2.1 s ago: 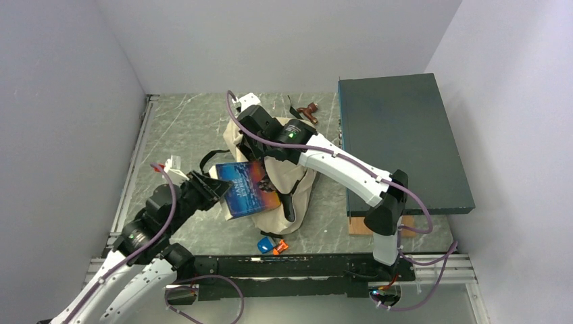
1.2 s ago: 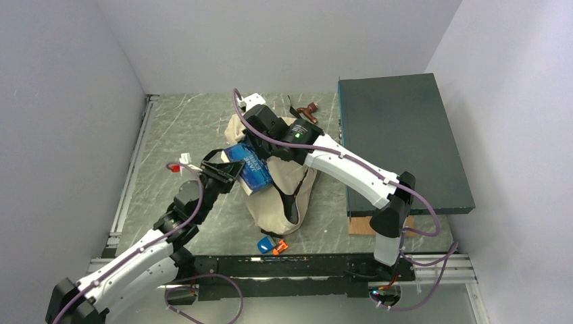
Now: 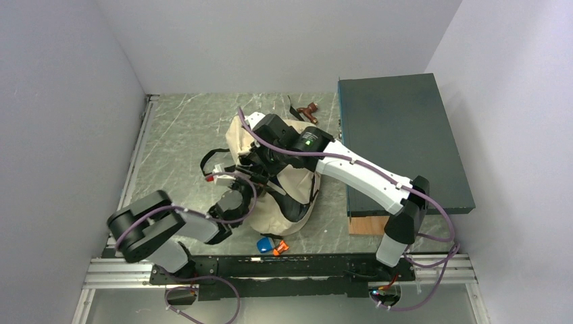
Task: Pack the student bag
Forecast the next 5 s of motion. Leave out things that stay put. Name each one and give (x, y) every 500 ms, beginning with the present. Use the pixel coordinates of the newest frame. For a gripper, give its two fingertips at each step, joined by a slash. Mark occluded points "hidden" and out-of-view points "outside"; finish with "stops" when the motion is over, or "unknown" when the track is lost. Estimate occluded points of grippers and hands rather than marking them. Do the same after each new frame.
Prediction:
robot's left gripper: (264, 172)/(272, 161) (245, 185)/(254, 179) (252, 194)/(259, 190) (251, 208)/(256, 205) (249, 189)/(254, 184) (235, 193)/(248, 186) (242, 204)/(249, 198) (236, 193)/(236, 193) (227, 180)/(227, 180) (235, 182)/(235, 182) (235, 183)/(235, 183)
robot's right gripper: (265, 168)/(266, 168) (255, 170)/(266, 161) (267, 195)/(284, 180) (272, 203)/(281, 192) (268, 182)/(268, 182) (262, 184)/(278, 171) (293, 193)/(307, 183) (295, 196)/(303, 190) (278, 200)/(289, 187) (267, 190)/(286, 181) (283, 195)/(295, 193)

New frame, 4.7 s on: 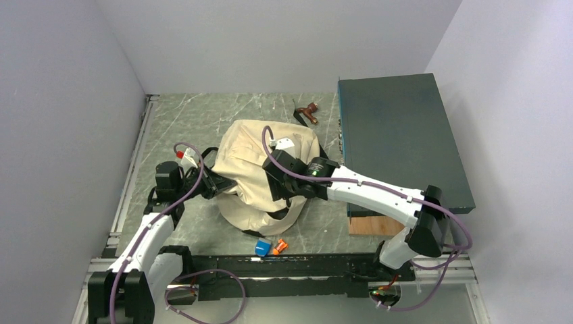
large dark flat box: (399, 146) (399, 146) (399, 146) (399, 146) (399, 146) (398, 146) (391, 145) stops
robot's left gripper: (235, 182)/(235, 182) (234, 182)/(234, 182) (228, 187)/(233, 183) (211, 186)/(222, 182) (253, 198)/(264, 200) (261, 211)/(272, 209) (245, 215)/(254, 211) (245, 210)/(258, 206) (229, 206)/(241, 196) (225, 194)/(238, 190) (257, 209)/(269, 203)
robot's right gripper: (274, 192)/(288, 188) (284, 197)/(295, 195) (286, 199)/(286, 199) (273, 202)/(281, 196) (287, 219)/(292, 196) (299, 228)/(292, 205) (297, 222)/(291, 201) (290, 212)/(289, 186) (274, 221)/(278, 187) (269, 211)/(284, 180) (276, 194)/(298, 168)

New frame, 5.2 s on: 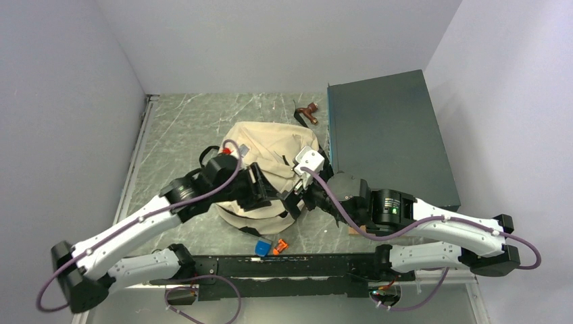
robot's left gripper: (271, 202)/(282, 196) (277, 207)/(292, 198) (281, 209)/(290, 203) (282, 204)/(282, 204) (281, 193)/(281, 193) (250, 200)/(250, 200) (246, 206)/(246, 206) (246, 208)/(246, 208) (245, 209)/(245, 209) (235, 204)/(235, 204) (214, 194)/(214, 194)
robot's right gripper: (278, 193)/(301, 167) (296, 188)/(320, 162) (298, 194)/(320, 168) (297, 197)/(319, 170) (291, 217)/(299, 183) (280, 231)/(278, 200) (258, 231)/(257, 204) (260, 222)/(261, 200) (256, 213)/(257, 204) (259, 205)/(259, 205) (274, 202)/(274, 202)

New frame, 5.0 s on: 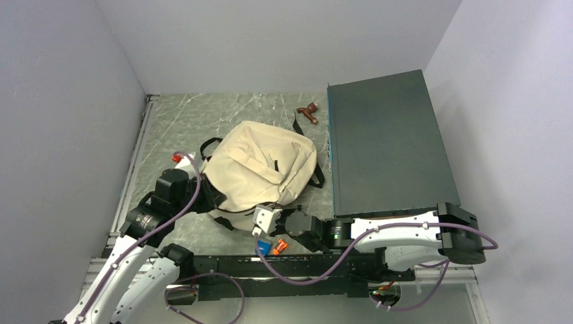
robot's left gripper: (223, 197)/(227, 196) (233, 217)/(245, 217) (242, 219)/(258, 223) (257, 215)/(257, 215) (241, 215)/(241, 215) (254, 218)/(254, 218) (243, 208)/(243, 208) (232, 206)/(232, 206) (241, 211)/(241, 211) (235, 207)/(235, 207) (234, 202)/(234, 202)
robot's right gripper: (273, 203)/(273, 203) (272, 207)/(272, 207) (272, 207)/(272, 207) (272, 206)/(272, 206) (274, 205)/(275, 201) (255, 229)/(256, 209) (252, 215)/(252, 215) (270, 219)/(270, 217) (247, 219)/(248, 197) (248, 202)/(248, 201) (252, 200)/(253, 200)

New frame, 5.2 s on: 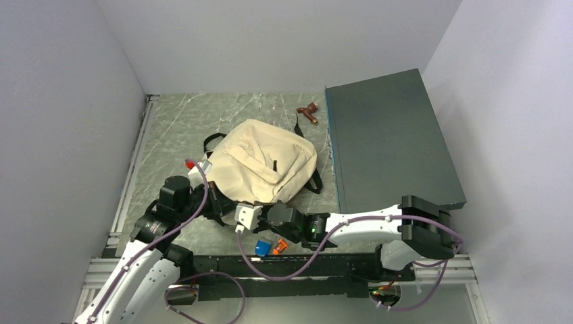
robot's left gripper: (237, 204)/(237, 204) (237, 199)/(237, 199) (242, 207)/(242, 207) (243, 207)/(243, 207) (230, 210)/(230, 210) (227, 206)/(227, 206) (241, 209)/(241, 209) (229, 207)/(229, 207) (211, 200)/(211, 200) (205, 192)/(205, 192) (205, 191)/(205, 191)
robot's right gripper: (255, 203)/(255, 202) (249, 217)/(252, 197) (243, 218)/(251, 190) (242, 214)/(243, 199) (247, 209)/(248, 208) (257, 210)/(257, 208) (240, 224)/(244, 198) (239, 204)/(239, 204) (239, 206)/(239, 206) (235, 215)/(241, 192) (225, 197)/(227, 192)

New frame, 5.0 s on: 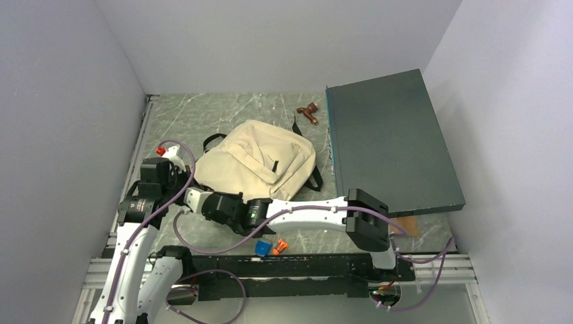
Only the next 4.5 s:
robot's left gripper: (205, 191)/(205, 191) (195, 190)/(195, 190) (202, 194)/(215, 185) (220, 201)/(225, 192) (230, 165)/(230, 165) (230, 174)/(230, 173) (209, 204)/(219, 192) (229, 217)/(239, 201) (244, 229)/(258, 209) (244, 225)/(244, 225)
robot's right gripper: (227, 195)/(227, 194) (253, 209)/(253, 208) (264, 214)/(265, 214) (265, 215)/(266, 212) (261, 228)/(266, 209) (232, 201)/(243, 186) (246, 191)/(246, 191) (247, 192)/(248, 191) (247, 192)/(247, 192) (239, 206)/(244, 198)

